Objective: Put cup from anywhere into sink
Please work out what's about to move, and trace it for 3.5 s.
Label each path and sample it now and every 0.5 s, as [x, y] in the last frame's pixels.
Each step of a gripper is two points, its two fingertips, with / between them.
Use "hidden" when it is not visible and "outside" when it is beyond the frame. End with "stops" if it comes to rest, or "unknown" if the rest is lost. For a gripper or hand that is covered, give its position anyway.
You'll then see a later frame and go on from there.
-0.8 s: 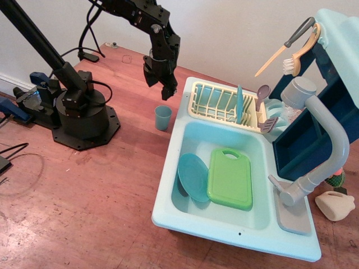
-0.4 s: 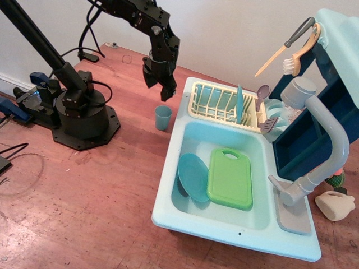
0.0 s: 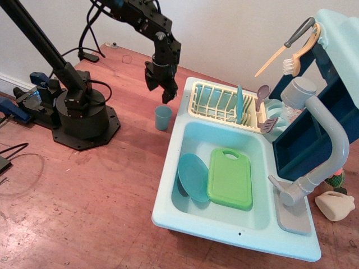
teal plastic cup: [163, 118] [163, 118] [163, 114] [163, 104] [164, 94] [199, 97] [217, 120] [206, 140]
black robot gripper: [150, 90]/[165, 103] [148, 100]/[162, 112] [148, 103]/[161, 113] [152, 96]/[160, 102] [155, 89]/[159, 92] [190, 90]/[194, 93] [207, 114]/[211, 117] [202, 119]/[209, 128]

